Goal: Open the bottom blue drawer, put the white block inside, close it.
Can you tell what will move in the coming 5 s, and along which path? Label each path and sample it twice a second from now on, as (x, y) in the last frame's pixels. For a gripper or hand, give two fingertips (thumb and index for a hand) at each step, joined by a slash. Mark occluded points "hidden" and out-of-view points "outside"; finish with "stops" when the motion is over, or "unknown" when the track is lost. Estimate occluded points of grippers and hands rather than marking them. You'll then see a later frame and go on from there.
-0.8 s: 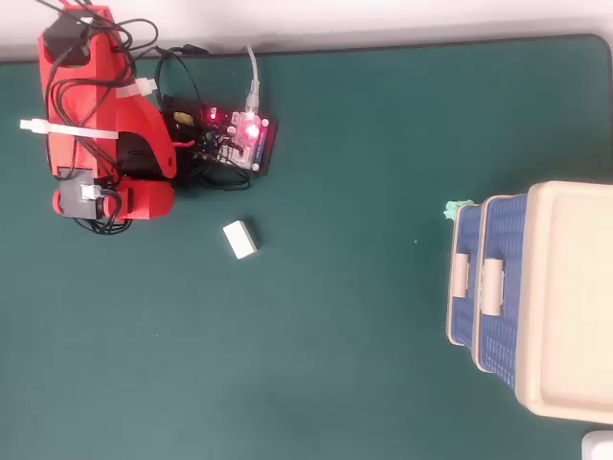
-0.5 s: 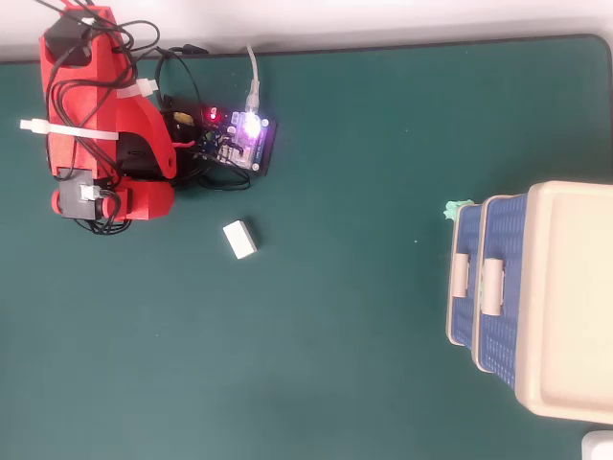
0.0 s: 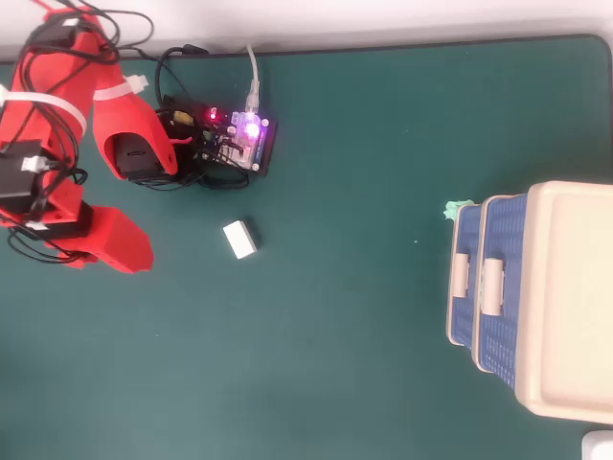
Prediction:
white block: (240, 240) hidden hidden (240, 240) (240, 240) (240, 240) (240, 240) (240, 240) (242, 239) (245, 238) (262, 241)
blue drawer with beige handle: (526, 283) (526, 283) (526, 283) (526, 283) (523, 282) (481, 275) (421, 266) stops
red robot gripper: (150, 263)/(142, 259) (360, 298)/(349, 292) (411, 285)/(397, 283) (461, 271)/(444, 273) (468, 271)/(455, 271) (423, 265)/(414, 264) (332, 252)/(320, 250) (262, 246)/(240, 241) (251, 241)/(229, 238) (255, 236)/(235, 237) (274, 238)/(255, 240)
human hand: outside outside outside (91, 450)/(66, 448) (84, 448)/(61, 454) (80, 446)/(57, 458) outside outside outside outside outside

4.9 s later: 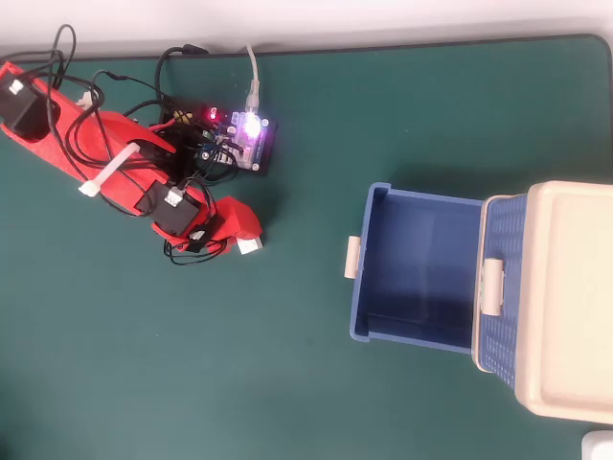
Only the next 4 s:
white block: (247, 237) (321, 259) (395, 281) (391, 275) (415, 279) (450, 286) hidden hidden hidden
blue drawer with beige handle: (421, 266) (421, 266) (421, 266) (421, 266) (449, 271) (501, 280) (522, 283) stops
red robot gripper: (259, 233)/(240, 236) (333, 259)/(315, 258) (408, 285)/(390, 280) (369, 266)/(353, 264) (372, 263)/(363, 263) (423, 270)/(413, 270) (364, 278)/(353, 276) (172, 269)/(162, 268) (179, 198)/(170, 198)

